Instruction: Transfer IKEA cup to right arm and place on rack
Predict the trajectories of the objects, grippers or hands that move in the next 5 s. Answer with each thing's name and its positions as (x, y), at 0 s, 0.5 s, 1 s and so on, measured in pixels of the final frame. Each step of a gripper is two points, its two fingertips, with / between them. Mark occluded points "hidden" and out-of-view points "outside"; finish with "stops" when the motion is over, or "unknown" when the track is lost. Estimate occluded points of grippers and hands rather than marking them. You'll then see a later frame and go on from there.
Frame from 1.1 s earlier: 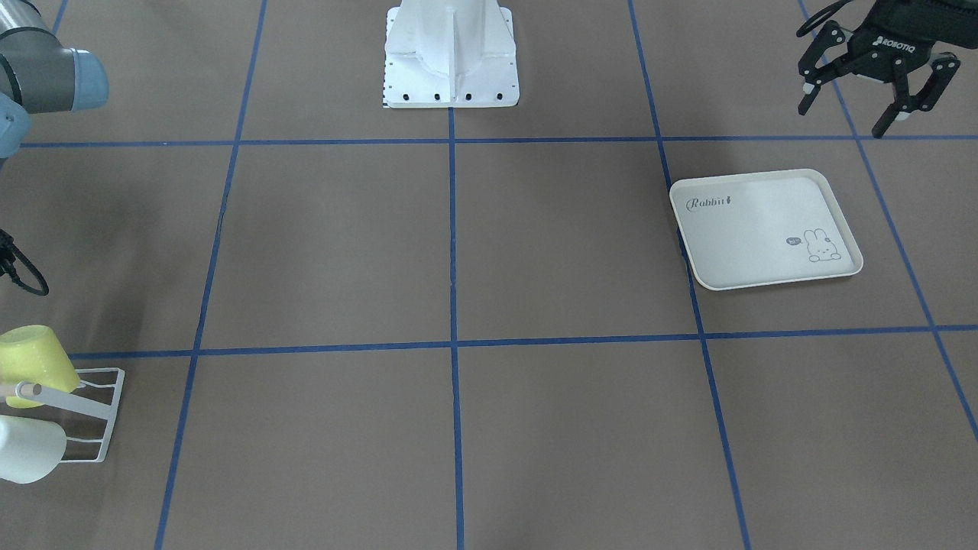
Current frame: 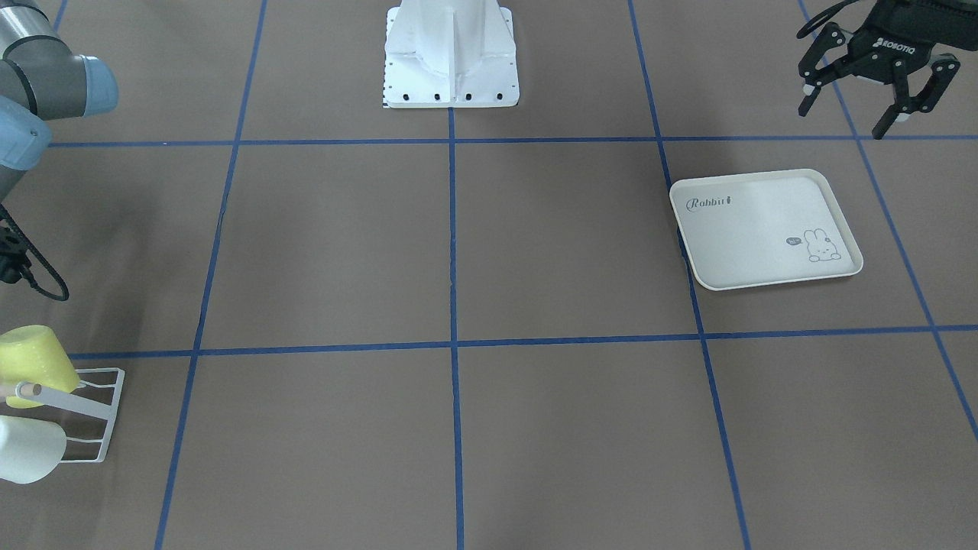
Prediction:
robot's left gripper: (874, 136)/(805, 116) (874, 137)/(805, 116) (873, 137)/(804, 116) (873, 136)/(804, 115) (873, 135)/(804, 114) (900, 134)/(827, 114) outside/(966, 123) outside outside outside outside

